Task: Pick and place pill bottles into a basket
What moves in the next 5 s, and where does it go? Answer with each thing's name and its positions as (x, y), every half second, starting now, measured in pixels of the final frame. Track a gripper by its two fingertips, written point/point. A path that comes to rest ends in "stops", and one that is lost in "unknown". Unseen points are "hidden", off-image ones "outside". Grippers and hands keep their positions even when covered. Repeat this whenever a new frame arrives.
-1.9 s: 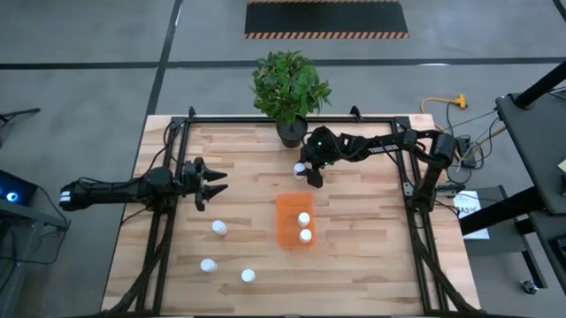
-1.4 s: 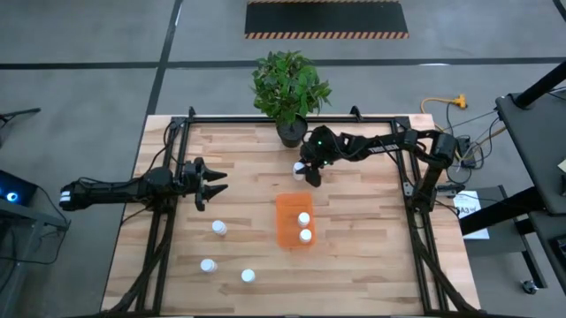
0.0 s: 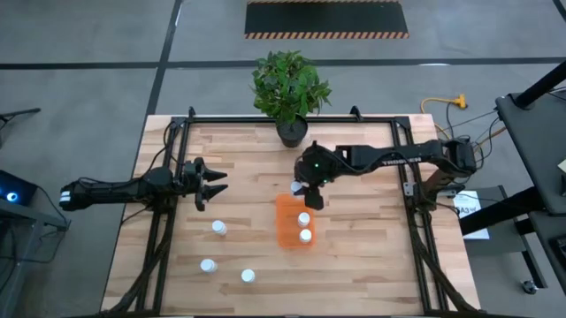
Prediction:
white pill bottle: (297, 189) (299, 193) (301, 197) (302, 200) (304, 200) (305, 203) stops
robot's right gripper: (294, 192)/(294, 184) (295, 200)/(295, 192) (298, 201)/(298, 194) (300, 201)/(300, 194) (302, 203)/(302, 195) (302, 204)/(302, 194) (302, 204)/(302, 194) (302, 204)/(302, 194) (295, 203)/(295, 193) (297, 201)/(296, 190) (320, 187)/(320, 176)

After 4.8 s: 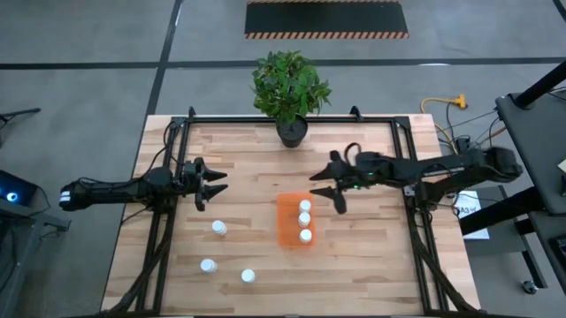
robot's left gripper: (227, 176)/(228, 185) (227, 176)/(228, 185) (227, 176)/(228, 185) (227, 176)/(228, 185) (227, 176)/(228, 185) (227, 176)/(228, 185) (227, 176)/(228, 185) (227, 176)/(228, 185) (227, 175)/(228, 185) (218, 161)/(215, 167) (198, 147)/(189, 153)
robot's right gripper: (309, 190)/(309, 179) (340, 179)/(338, 168) (361, 174)/(358, 163) (378, 173)/(374, 162) (372, 180)/(369, 169) (365, 184)/(363, 173) (358, 192)/(356, 181) stops

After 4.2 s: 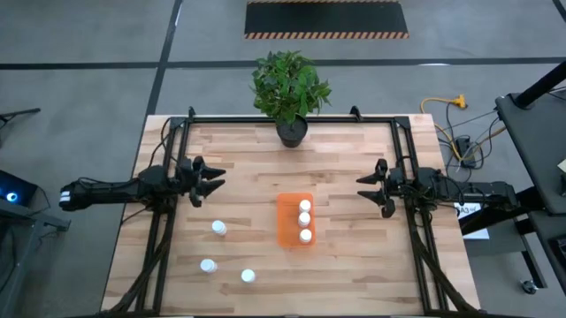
robot's left gripper: (226, 172)/(225, 180) (204, 152)/(198, 159) (200, 144)/(192, 150) (194, 141)/(181, 148) (200, 159)/(185, 166) (178, 169)/(158, 177) (206, 178)/(188, 185) (220, 239)/(204, 242) outside outside (215, 296)/(219, 295)

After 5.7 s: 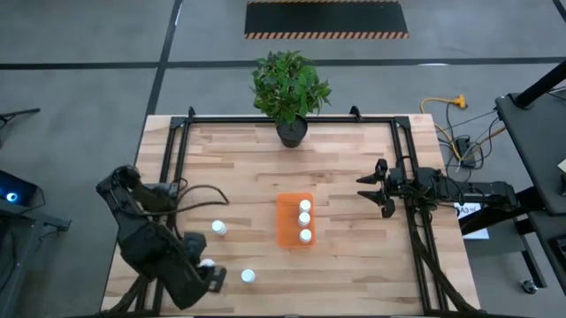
robot's left gripper: (195, 281)/(208, 284) (198, 273)/(212, 274) (198, 271)/(211, 276) (197, 269)/(210, 273) (198, 273)/(210, 279) (197, 265)/(209, 270) (202, 266)/(213, 271) (202, 264)/(214, 269) (205, 269)/(216, 273) stops

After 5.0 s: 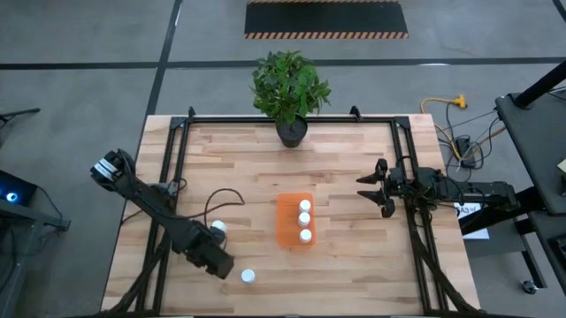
robot's left gripper: (209, 267)/(215, 271) (225, 240)/(229, 246) (252, 222)/(253, 231) (279, 220)/(278, 228) (282, 219)/(281, 228) (285, 220)/(284, 228) (287, 224)/(287, 232) (289, 224)/(288, 232) (286, 227)/(285, 235) stops

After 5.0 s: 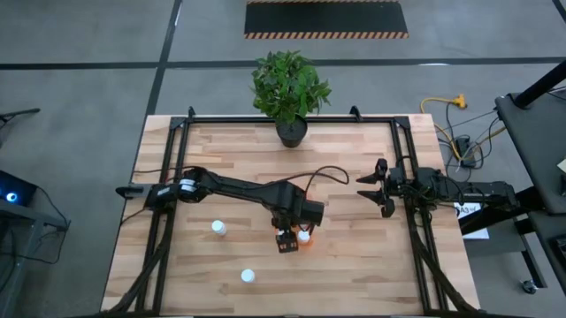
robot's left gripper: (284, 223)/(287, 237) (270, 214)/(279, 226) (251, 220)/(263, 230) (226, 218)/(239, 224) (219, 222)/(232, 228) (216, 224)/(229, 230) (215, 225)/(228, 231) (216, 225)/(228, 232) (219, 227)/(226, 230) (231, 224)/(237, 228) (247, 210)/(252, 215)

